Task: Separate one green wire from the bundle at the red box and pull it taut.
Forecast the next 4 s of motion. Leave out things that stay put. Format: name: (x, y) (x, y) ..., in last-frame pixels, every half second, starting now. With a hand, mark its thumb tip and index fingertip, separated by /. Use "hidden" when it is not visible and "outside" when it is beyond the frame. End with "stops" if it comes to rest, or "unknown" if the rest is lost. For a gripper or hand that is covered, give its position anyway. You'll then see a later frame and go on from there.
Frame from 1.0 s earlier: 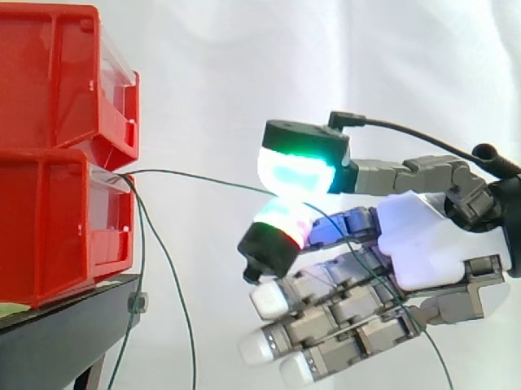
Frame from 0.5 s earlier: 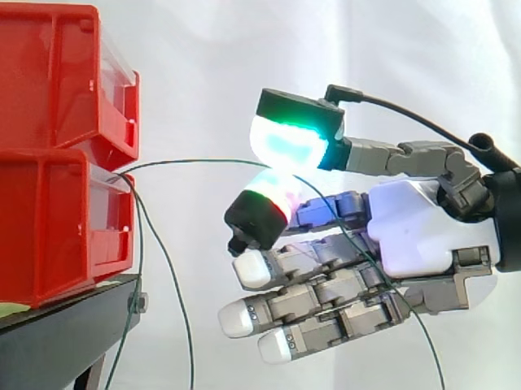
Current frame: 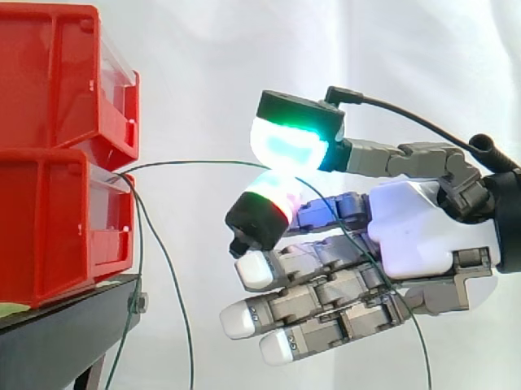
green wire: (305, 184) (306, 188) (253, 318) (231, 344) (230, 323) stops
five-fingered robot hand: (275, 157)/(282, 180) (278, 163)/(284, 187) (375, 388)/(377, 388) (390, 388)/(391, 388) (354, 321)/(350, 340) stops

